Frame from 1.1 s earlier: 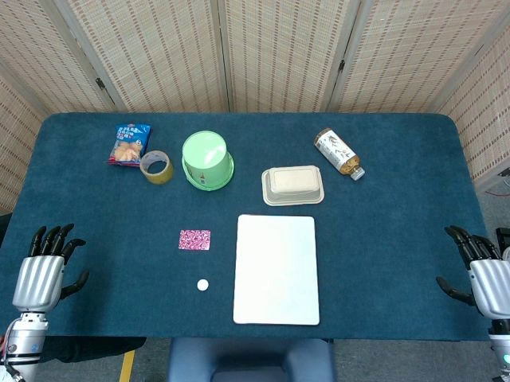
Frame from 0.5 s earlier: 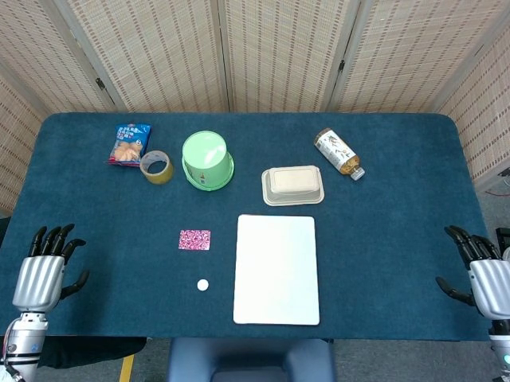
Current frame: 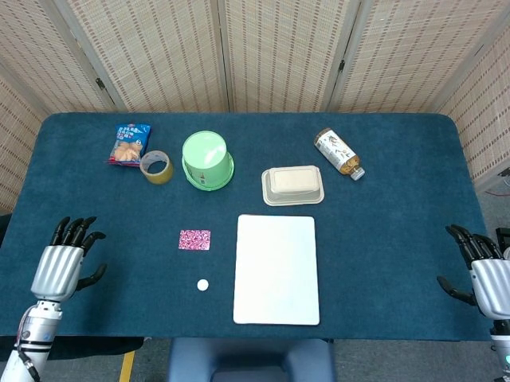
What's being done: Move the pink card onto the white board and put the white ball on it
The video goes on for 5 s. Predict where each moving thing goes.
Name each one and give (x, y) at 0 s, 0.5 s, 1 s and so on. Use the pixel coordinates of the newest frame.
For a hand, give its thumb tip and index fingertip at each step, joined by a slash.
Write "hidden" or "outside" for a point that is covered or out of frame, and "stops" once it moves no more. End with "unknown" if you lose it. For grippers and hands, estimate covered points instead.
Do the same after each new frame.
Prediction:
pink patterned card: (194, 240) (194, 240) (194, 240) (194, 240) (194, 240) (196, 241) (220, 247) (251, 262) (263, 269) stops
left robot hand: (104, 265)/(105, 236) (150, 254)/(156, 225) (184, 252)/(194, 223) (191, 254)/(200, 226) (192, 253)/(199, 227) (193, 254)/(200, 228) (214, 258)/(224, 232) (245, 271)/(256, 247) (256, 276)/(268, 252) (242, 276)/(256, 251) (215, 284)/(229, 260)
right robot hand: (438, 277)/(446, 227) (441, 279)/(450, 229) (444, 280)/(455, 230) (446, 282)/(458, 232) (448, 282)/(459, 232) (447, 282)/(458, 232) (449, 282)/(460, 233) (451, 283)/(463, 233) (454, 285)/(466, 234) (450, 283)/(463, 233) (444, 281)/(455, 232)

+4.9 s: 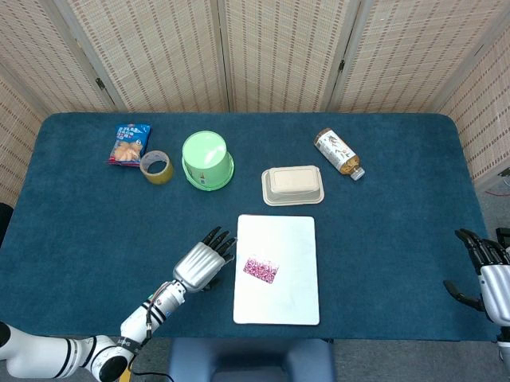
small white ball: hidden (202, 285) (202, 285) (204, 284) (204, 283) (218, 277) (241, 272) (265, 271) stops
left robot hand: (218, 281)/(233, 257) (207, 289)/(219, 268) (204, 290)/(214, 271) (204, 290)/(214, 271) (203, 290)/(213, 271) (216, 283)/(228, 265) (239, 279)/(252, 260) (264, 278)/(278, 258) (262, 276)/(277, 254) (238, 254)/(250, 227) (158, 244)/(160, 210)
right robot hand: (445, 281)/(455, 232) (444, 281)/(454, 232) (443, 282)/(454, 232) (443, 282)/(454, 232) (444, 283)/(455, 232) (444, 282)/(454, 232) (447, 282)/(459, 232) (452, 283)/(465, 233) (455, 285)/(469, 235) (454, 283)/(467, 232) (449, 281)/(460, 231)

